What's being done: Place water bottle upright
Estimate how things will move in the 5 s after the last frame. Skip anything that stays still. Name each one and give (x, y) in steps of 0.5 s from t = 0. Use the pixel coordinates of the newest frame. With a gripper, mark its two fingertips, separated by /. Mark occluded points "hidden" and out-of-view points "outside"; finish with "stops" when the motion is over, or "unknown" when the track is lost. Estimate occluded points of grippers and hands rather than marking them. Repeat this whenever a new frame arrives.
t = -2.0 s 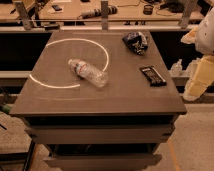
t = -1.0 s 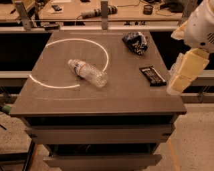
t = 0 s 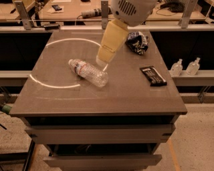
robot gripper with yellow fingers: (101, 64)/(118, 25) (90, 66)/(114, 30) (80, 68)/(110, 35) (70, 70)/(103, 38) (63, 72)/(94, 39) (64, 72)/(96, 45) (64, 74)/(96, 51) (65, 80)/(96, 56) (71, 86)/(94, 64) (75, 85)/(91, 67) (81, 80)/(90, 68)

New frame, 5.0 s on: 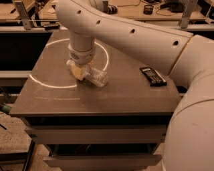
clear plastic water bottle: (88, 73) (90, 51) (87, 36) (81, 25) (86, 21) (89, 25) (90, 31) (87, 37) (85, 41) (86, 43) (87, 45)
robot gripper with yellow fingers: (81, 80)/(90, 68) (83, 60)/(90, 48) (78, 45)/(85, 33) (71, 33)/(78, 20) (74, 26)/(81, 14) (78, 29)/(85, 16) (81, 35)/(87, 23) (78, 41)/(85, 29) (76, 45)/(84, 33) (76, 46)/(84, 34) (77, 48)/(86, 37)

